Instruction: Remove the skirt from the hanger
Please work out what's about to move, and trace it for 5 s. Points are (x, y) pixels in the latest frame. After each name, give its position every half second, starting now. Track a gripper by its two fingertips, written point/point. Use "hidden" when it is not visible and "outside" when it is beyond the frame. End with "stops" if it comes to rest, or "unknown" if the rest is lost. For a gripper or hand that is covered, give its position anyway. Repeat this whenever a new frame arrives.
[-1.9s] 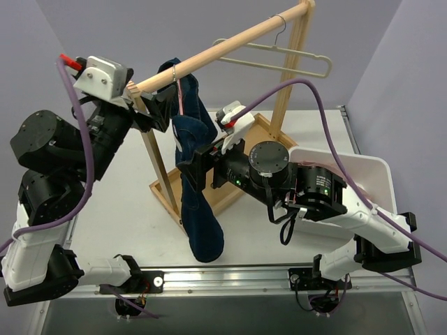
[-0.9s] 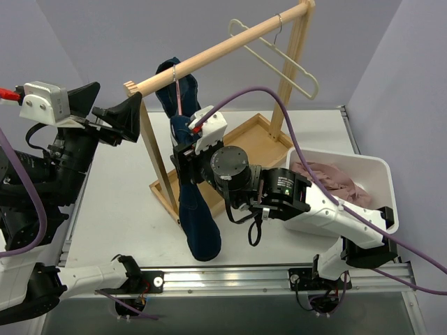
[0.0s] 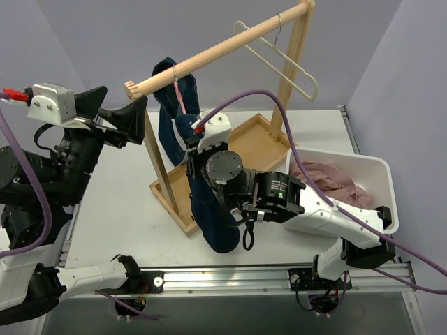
dark blue denim skirt: (198, 162) (195, 154) (197, 155) (199, 161) (203, 162) (207, 155) (208, 164) (217, 172) (237, 177) (242, 180) (245, 181)
pink hanger: (180, 98) (180, 95) (180, 95) (181, 100) (187, 98) (193, 88) (191, 100) (202, 118) (219, 127) (223, 131) (225, 134)
wooden clothes rack: (221, 118) (221, 118) (221, 118) (222, 120) (222, 120) (222, 120) (222, 120) (225, 119) (239, 115) (248, 110) (253, 107)
cream hanger: (275, 59) (275, 58) (276, 58) (275, 58) (276, 58) (274, 59) (274, 59) (276, 57) (285, 51) (290, 47) (294, 43)
robot's left gripper: (105, 87)/(145, 95) (108, 87)/(148, 97) (110, 89)/(148, 99) (119, 91)/(157, 102) (118, 91)/(156, 102) (117, 92)/(154, 103) (119, 92)/(157, 104) (136, 92)/(172, 107) (163, 93)/(194, 109) (178, 103)/(207, 118) (177, 111)/(209, 118)
robot's right gripper: (189, 147)/(193, 145) (185, 148)/(187, 147) (193, 146)/(194, 146) (204, 146)/(205, 146) (201, 139)/(202, 139) (198, 127)/(199, 127) (198, 122)/(199, 121) (212, 133)/(213, 133) (247, 144)/(248, 144) (247, 149)/(248, 149) (244, 147)/(245, 147)

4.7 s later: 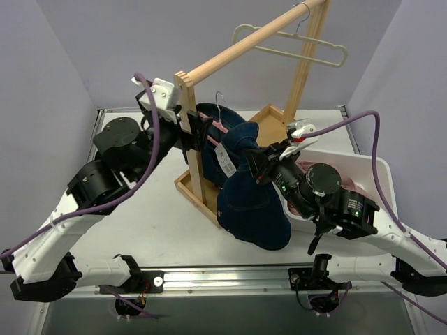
dark blue denim skirt: (242, 180) (248, 181) (255, 183) (262, 189) (260, 193) (257, 194) (255, 196) (255, 196) (254, 195) (250, 193) (249, 189)
pink hanger: (222, 133) (228, 134) (236, 135) (241, 145) (234, 151) (227, 153) (224, 155) (225, 155) (226, 155) (225, 154) (224, 146)
cream hanger: (291, 45) (295, 42) (298, 41) stops
robot's left gripper: (181, 106)/(212, 118) (170, 109)/(201, 113) (170, 107)/(201, 111) (178, 106)/(205, 115) (197, 117)/(218, 123) (210, 135)/(229, 140) (222, 136)/(239, 141) (229, 136)/(229, 136) (230, 137)/(230, 137) (229, 136)/(229, 136) (228, 127)/(228, 127)
robot's right gripper: (244, 149)/(245, 148) (246, 146)/(247, 146) (264, 150)/(265, 149) (273, 160)/(274, 160) (266, 165)/(267, 165) (257, 164)/(258, 163) (253, 165)/(254, 164) (255, 164)/(256, 164) (257, 168)/(261, 166) (250, 174)/(265, 167) (254, 185)/(268, 179)

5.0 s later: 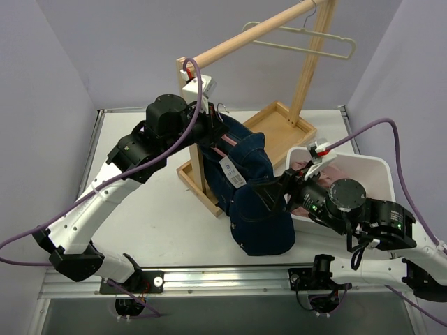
dark blue denim skirt: (249, 188) (249, 188) (251, 188) (262, 194) (271, 196) (277, 197) (282, 199) (280, 199) (273, 198) (273, 197) (280, 195)
pink hanger: (223, 145) (222, 144) (223, 144) (225, 145) (230, 147) (236, 150) (241, 152) (241, 152) (236, 150) stops
robot's left gripper: (228, 127)/(228, 127) (226, 126)/(226, 126) (225, 126)/(225, 126) (225, 126)/(225, 126) (229, 128)/(229, 128) (234, 130)/(234, 130) (237, 132)/(237, 132) (238, 133)/(238, 133) (234, 130)/(234, 130) stops
robot's right gripper: (255, 186)/(269, 180) (264, 191)/(267, 190) (267, 195)/(267, 195) (288, 200)/(288, 200) (307, 200)/(307, 200) (325, 207)/(325, 207) (330, 211)/(330, 211) (329, 212)/(329, 212) (312, 210)/(312, 210) (290, 205)/(290, 205) (326, 211)/(326, 211)

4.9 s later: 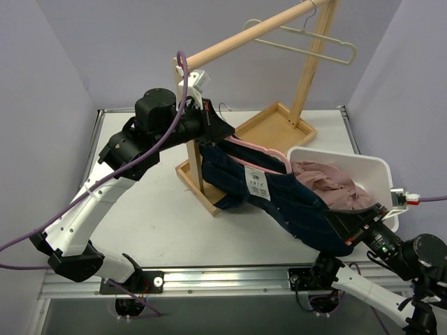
dark blue denim skirt: (278, 195) (278, 194) (263, 196) (256, 182) (286, 150) (330, 131) (355, 120) (397, 140) (389, 139) (346, 145) (330, 169)
pink hanger: (237, 149) (232, 156) (238, 163) (234, 175) (234, 165) (231, 169) (230, 169) (231, 167) (231, 167) (229, 171) (228, 174)
robot's left gripper: (233, 128)/(233, 128) (232, 125)/(232, 125) (239, 132)/(239, 132) (246, 142)/(246, 142) (234, 141)/(234, 141) (232, 153)/(232, 153) (233, 147)/(233, 147) (236, 147)/(236, 147) (236, 147)/(236, 147) (236, 149)/(236, 149) (235, 150)/(235, 150)
robot's right gripper: (322, 210)/(322, 210) (324, 216)/(324, 216) (285, 189)/(285, 189) (268, 149)/(268, 149) (293, 102)/(293, 102) (366, 55)/(366, 55) (418, 31)/(418, 31) outside outside (368, 65)/(368, 65) (415, 120)/(415, 120)

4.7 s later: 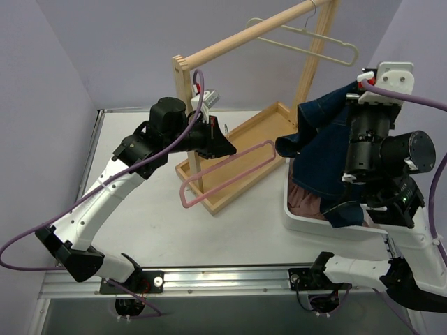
dark blue denim skirt: (330, 151) (330, 178) (331, 194) (330, 190) (329, 188) (332, 175) (329, 182) (326, 185) stops
robot's right gripper: (373, 80)/(373, 80) (412, 133)/(412, 133) (323, 149)/(323, 149) (379, 124)/(379, 124) (354, 142)/(354, 142) (366, 114)/(366, 114) (352, 134)/(352, 134) (309, 172)/(309, 172) (309, 190)/(309, 190) (290, 191)/(312, 201) (313, 161)/(334, 172)

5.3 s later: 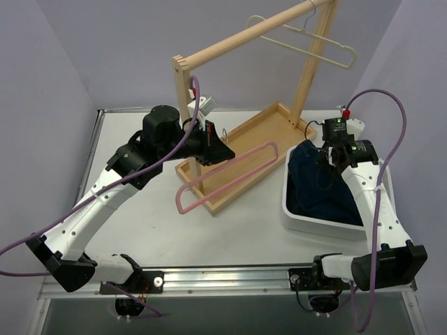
pink hanger: (227, 177) (226, 180) (226, 182) (226, 183) (226, 189) (222, 199) (216, 208) (217, 211) (219, 209) (221, 208) (223, 207)
robot's left gripper: (235, 153)/(235, 153) (235, 157)/(235, 157) (234, 160)/(234, 160) (234, 160)/(234, 160) (236, 164)/(236, 164) (234, 179)/(234, 179) (230, 190)/(230, 190) (227, 192)/(227, 192) (227, 190)/(227, 190) (228, 187)/(227, 187) (229, 186)/(229, 186)
robot's right gripper: (326, 163)/(326, 163) (316, 189)/(316, 189) (307, 197)/(308, 198) (312, 165)/(325, 174) (287, 164)/(309, 174) (281, 169)/(300, 165) (279, 192)/(288, 183) (283, 205)/(288, 193) (287, 218)/(290, 205) (289, 224)/(289, 212) (286, 211)/(286, 211)

